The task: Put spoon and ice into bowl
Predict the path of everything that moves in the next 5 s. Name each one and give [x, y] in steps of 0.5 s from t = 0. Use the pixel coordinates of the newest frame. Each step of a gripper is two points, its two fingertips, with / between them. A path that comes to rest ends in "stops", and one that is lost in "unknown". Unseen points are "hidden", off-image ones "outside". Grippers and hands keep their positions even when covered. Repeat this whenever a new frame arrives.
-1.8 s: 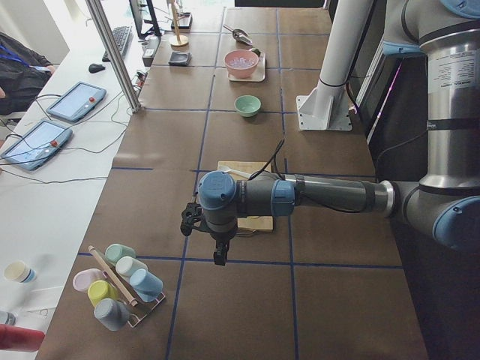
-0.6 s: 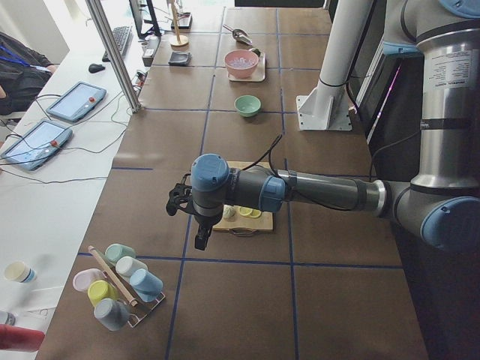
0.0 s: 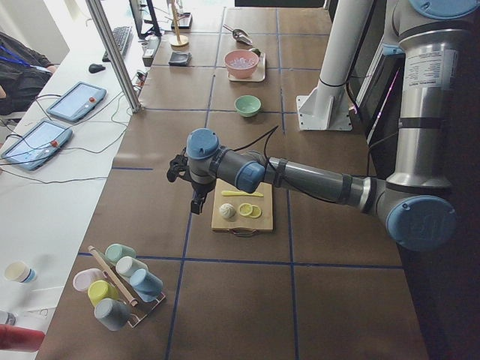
white spoon: hidden hidden [237, 173] [236, 173] [236, 173] [235, 160] [235, 138] [236, 117] [246, 112] [255, 107] hidden
robot's left gripper: [200, 212]/[209, 190] [209, 173]/[215, 155] [222, 175]/[228, 160] [227, 181]/[234, 167] [232, 178]/[236, 168] [234, 173]/[235, 170] [233, 150]/[234, 148] [236, 118]/[237, 116] [248, 103]/[249, 101] [252, 101]/[254, 95] [248, 104]/[253, 90]

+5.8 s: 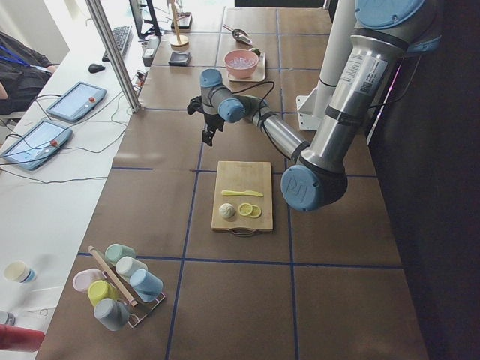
robot's left gripper: [212, 146]/[222, 132] [195, 190]/[206, 171] [210, 246]/[217, 222] [217, 267]/[224, 241] stops
robot's right gripper: [249, 3]/outside [249, 3]/outside [249, 4]/outside [246, 6]/[245, 1] [240, 18]/[239, 13] [241, 36]/[237, 30] [244, 53]/[239, 46] [246, 61]/[240, 53] [246, 64]/[240, 56] [246, 66]/[240, 58] [245, 65]/[243, 61]

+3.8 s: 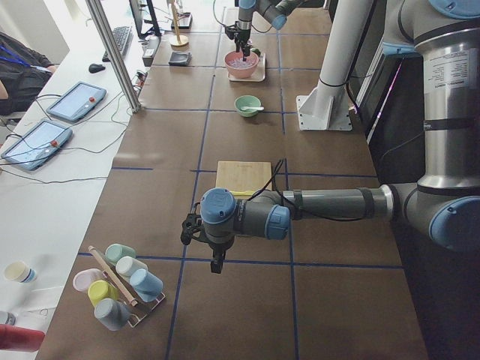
clear ice cube: [241, 61] [241, 61] [241, 61] [241, 61] [240, 61] [243, 71] [245, 87] [246, 99] [245, 101] [243, 102] [243, 105]
robot's right gripper: [246, 63]/[240, 55] [246, 65]/[240, 57] [246, 66]/[241, 59] [244, 64]/[243, 62] [242, 64]/[242, 62] [244, 73]/[245, 71] [248, 93]/[249, 91] [247, 102]/[249, 100] [247, 103]/[249, 101] [246, 104]/[250, 99] [241, 101]/[246, 92]

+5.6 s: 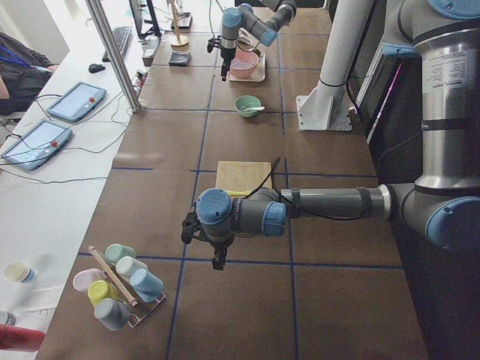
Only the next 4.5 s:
robot's left gripper: [222, 263]/[228, 237] [225, 264]/[231, 237] [219, 264]/[225, 236] [216, 261]/[222, 234] [214, 254]/[221, 227] [214, 249]/[221, 223] [216, 245]/[224, 219] [218, 246]/[226, 219] stops
robot's right gripper: [225, 82]/[229, 72] [220, 60]/[221, 51] [224, 35]/[222, 27] [233, 14]/[230, 7] [249, 4]/outside [255, 2]/outside stops

